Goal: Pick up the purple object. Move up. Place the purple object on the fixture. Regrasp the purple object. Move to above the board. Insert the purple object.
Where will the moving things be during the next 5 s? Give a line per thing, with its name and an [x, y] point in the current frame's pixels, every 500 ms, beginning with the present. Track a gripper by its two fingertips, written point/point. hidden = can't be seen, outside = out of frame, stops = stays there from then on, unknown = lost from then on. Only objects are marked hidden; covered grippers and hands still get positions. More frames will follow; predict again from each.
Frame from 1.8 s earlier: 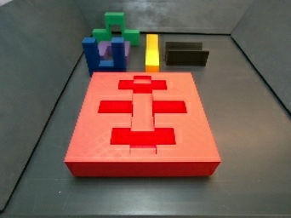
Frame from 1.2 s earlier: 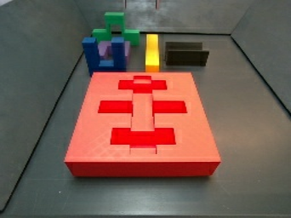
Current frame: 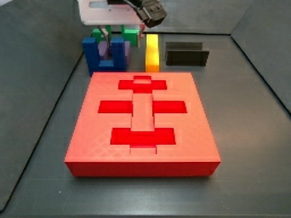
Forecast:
purple U-shaped block: [114, 52] [114, 52] [114, 52] [113, 52] [112, 48] [111, 44] [110, 40] [110, 33] [126, 20] [137, 14] [149, 13]
gripper: [138, 46]/[110, 46] [136, 54]/[110, 54] [135, 58]/[109, 59] [128, 58]/[116, 58] [128, 57]/[116, 57] [128, 56]/[116, 56] [127, 42]/[114, 43] [128, 39]/[115, 39] [145, 23]/[132, 23] [158, 14]/[144, 14] [170, 10]/[155, 11]

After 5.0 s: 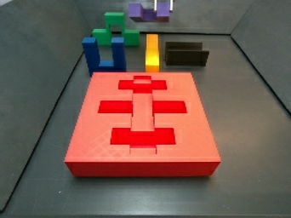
purple U-shaped block: [149, 13] [160, 20] [171, 25] [178, 29] [182, 33] [186, 37] [188, 42] [190, 45] [192, 47] stops
gripper: [170, 10]/[155, 11] [181, 12]/[166, 14] [192, 15]/[177, 18] [198, 21]/[184, 23] [202, 26]/[188, 27] [206, 31]/[193, 32] [209, 35]/[196, 36] [222, 39]/[193, 42] [228, 28]/[197, 30] [241, 17]/[208, 19] [246, 18]/[212, 20]

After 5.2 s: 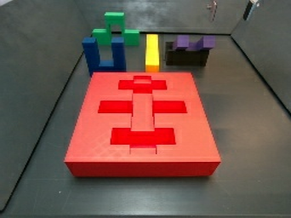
gripper: [245, 18]/[212, 19] [245, 19]/[213, 22] [242, 22]/[210, 25] [228, 28]/[199, 31] [223, 37]/[194, 42] [223, 39]/[195, 45] [222, 42]/[194, 45] [221, 44]/[193, 46] [214, 44]/[201, 45] [213, 43]/[200, 44] [214, 42]/[201, 42]

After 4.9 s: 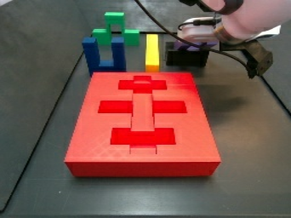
purple U-shaped block: [195, 46] [198, 41] hidden hidden hidden hidden hidden hidden [139, 24] [146, 53] [147, 73]
gripper: [214, 42]/[201, 43] [215, 41]/[203, 42] outside outside outside outside outside outside [187, 19]/[156, 20] [189, 42]/[157, 43] [190, 64]/[159, 67]

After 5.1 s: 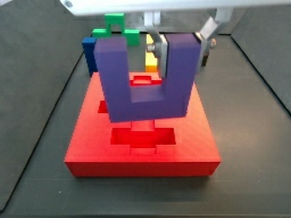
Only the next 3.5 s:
purple U-shaped block: [148, 77] [156, 85] [161, 93] [156, 100] [152, 106] [148, 112] [145, 123] [143, 133]
gripper: [192, 68]/[161, 71] [198, 77]/[168, 79] [201, 87]/[172, 89] [199, 95]/[172, 96] [191, 104]/[165, 104] [185, 108]/[159, 108] [178, 115]/[153, 115] [176, 130]/[153, 130]

